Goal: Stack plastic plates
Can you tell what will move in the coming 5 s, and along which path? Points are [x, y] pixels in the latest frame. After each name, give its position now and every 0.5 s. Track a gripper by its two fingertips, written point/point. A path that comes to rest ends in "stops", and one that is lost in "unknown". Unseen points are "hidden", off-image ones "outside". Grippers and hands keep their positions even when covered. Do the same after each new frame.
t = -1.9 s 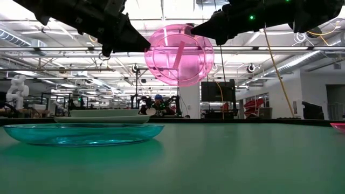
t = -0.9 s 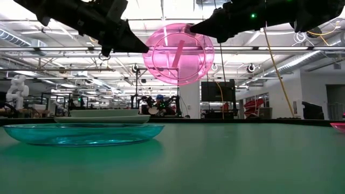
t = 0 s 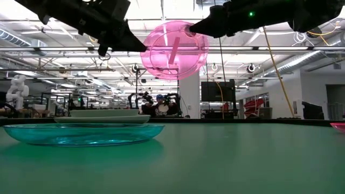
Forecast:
translucent pink plastic plate: [174, 51] [139, 69] [113, 82] [96, 93] [96, 100] [101, 102] hidden hidden hidden hidden hidden
robot's left gripper: [146, 49]/[146, 49] [118, 65]/[118, 65] [95, 64]/[95, 64] [88, 84]/[88, 84] [88, 91]/[88, 91] [91, 92]/[92, 92] [95, 92]/[98, 92] [125, 84]/[126, 83] [128, 76]/[128, 75] [118, 79]/[117, 76] [118, 58]/[116, 55]
robot's right gripper: [190, 29]/[195, 28] [197, 22]/[204, 22] [200, 37]/[207, 36] [201, 43]/[207, 42] [201, 44]/[207, 42] [201, 44]/[207, 42] [201, 44]/[207, 42] [202, 53]/[208, 50] [202, 57]/[208, 57] [191, 50]/[195, 59] [196, 20]/[202, 36]

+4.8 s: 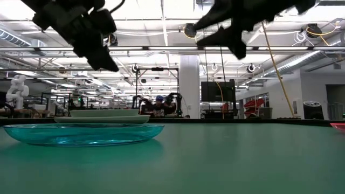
translucent pink plastic plate: [341, 127] [341, 127] [341, 127] [340, 127] [339, 124] [332, 119] [298, 113] [224, 83] [162, 65] [125, 75] [109, 97]
robot's left gripper: [117, 71]/[115, 68] [112, 54]/[108, 50] [109, 52]/[105, 49] [112, 53]/[108, 51] [113, 54]/[109, 51] [114, 54]/[110, 52] [123, 40]/[120, 38] outside outside outside outside
robot's right gripper: [192, 29]/[195, 43] [243, 42]/[254, 56] outside outside outside outside [296, 105]/[296, 105] [231, 77]/[231, 77] [164, 62]/[164, 62] [132, 75]/[132, 75] [119, 96]/[119, 96]

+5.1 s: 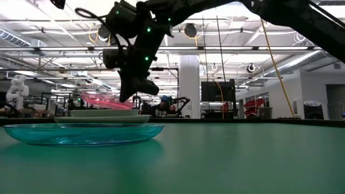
translucent pink plastic plate: [107, 102] [102, 106] [103, 110] [103, 110] [103, 110] [103, 110] hidden hidden hidden hidden hidden
robot's left gripper: outside outside outside [93, 25]/[91, 23] [105, 70]/[105, 71] [114, 82]/[113, 83] [112, 104]/[112, 105] [110, 112]/[110, 113] [115, 109]/[116, 109] [113, 97]/[112, 96] [103, 79]/[100, 76]
robot's right gripper: [120, 101]/[120, 101] [118, 102]/[118, 100] [128, 93]/[127, 89] [160, 67]/[161, 66] [168, 47]/[168, 47] [182, 54]/[182, 54] [193, 26]/[193, 26] [201, 23]/[201, 23] stops

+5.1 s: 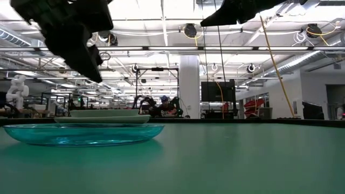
translucent teal plastic plate: [84, 134] [84, 134] [84, 134] [84, 134] [84, 134] [84, 134] [83, 134] [83, 135] [83, 135] [78, 132] [79, 124]
robot's left gripper: [100, 80]/[97, 76] [95, 94]/[93, 91] [92, 111]/[84, 106] [101, 111]/[92, 108] [101, 126]/[93, 126] [97, 127]/[93, 127] [98, 128]/[95, 127] [96, 128]/[93, 128] [95, 129]/[93, 128] [94, 128]/[94, 128] [94, 118]/[94, 118]

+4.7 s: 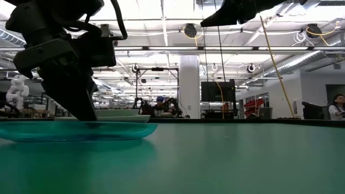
translucent teal plastic plate: [75, 131] [82, 119] [102, 88] [105, 83] hidden hidden hidden hidden hidden hidden hidden
robot's left gripper: [94, 128]/[94, 128] [99, 105]/[99, 105] [106, 72]/[106, 72] [107, 72]/[107, 72] [103, 87]/[103, 87] [105, 89]/[105, 89] [108, 88]/[109, 87] [115, 86]/[116, 85] [112, 80]/[112, 79] [87, 39]/[82, 36] [79, 54]/[75, 52]
robot's right gripper: [200, 23]/[200, 23] [200, 23]/[200, 23] [200, 23]/[200, 23] [201, 24]/[201, 24] [201, 24]/[201, 24] [201, 25]/[201, 25] [202, 28]/[202, 28] [204, 33]/[204, 33] [206, 36]/[206, 36] [229, 55]/[229, 55] [252, 51]/[252, 51]

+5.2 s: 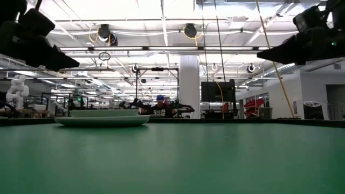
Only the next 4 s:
robot's right gripper: [257, 54]/[257, 54] [264, 58]/[264, 58] [263, 62]/[263, 62] stops

